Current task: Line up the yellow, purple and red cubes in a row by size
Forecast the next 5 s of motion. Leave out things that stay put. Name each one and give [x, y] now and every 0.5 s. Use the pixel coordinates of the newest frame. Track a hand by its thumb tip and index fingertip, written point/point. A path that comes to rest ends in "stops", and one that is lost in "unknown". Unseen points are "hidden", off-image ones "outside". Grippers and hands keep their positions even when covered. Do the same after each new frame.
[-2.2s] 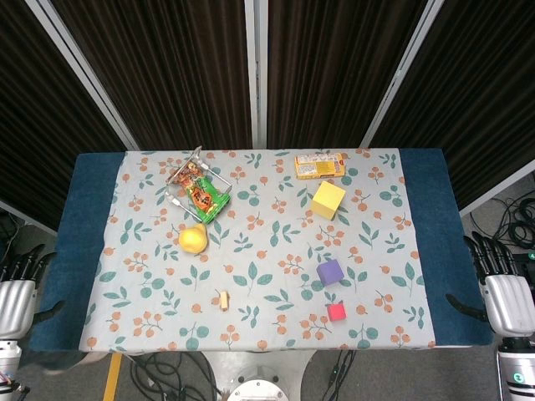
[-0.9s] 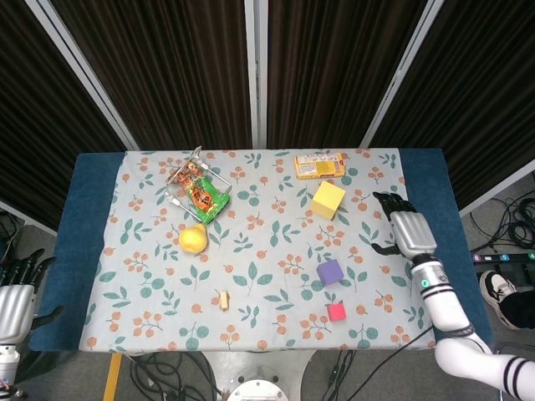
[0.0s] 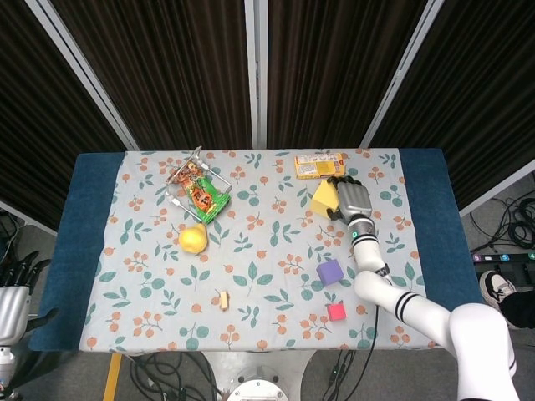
yellow cube: [327, 200] [314, 207] [295, 234] [297, 240] stops
purple cube: [330, 272] [330, 272] [330, 272] [330, 272] [330, 272] [331, 272] [334, 266] [338, 247] [326, 241] [321, 240] [318, 240]
right robot hand: [329, 210]/[328, 180] [317, 218]/[311, 195] [302, 245]/[291, 224] [310, 261]/[292, 219] [335, 271]/[315, 224] [340, 283]/[323, 253] [343, 275]/[334, 253] [345, 257]/[341, 236] [333, 251]/[329, 229] [327, 249]/[323, 228] [323, 249]/[318, 228]

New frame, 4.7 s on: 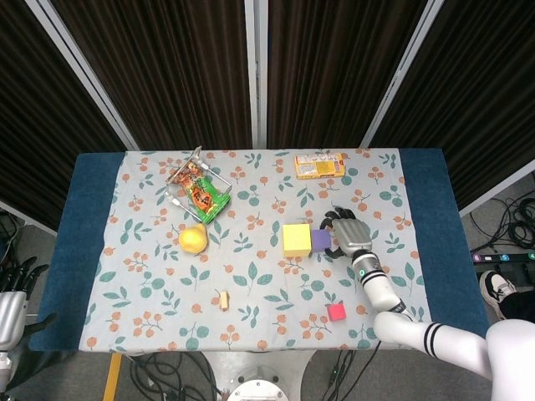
red cube: [336, 312] [336, 312] [336, 312] [336, 312] [336, 312] [336, 310] [355, 272] [349, 240] [335, 235] [331, 236] [329, 237]
right robot hand: [326, 250]/[321, 229] [320, 248]/[315, 226] [334, 253]/[326, 219] [348, 281]/[336, 243] [352, 325]/[339, 292] [344, 319]/[335, 300] [360, 280]/[354, 263] [354, 248]/[349, 232] [339, 242]/[335, 226] [334, 244]/[330, 229] [330, 246]/[325, 229]

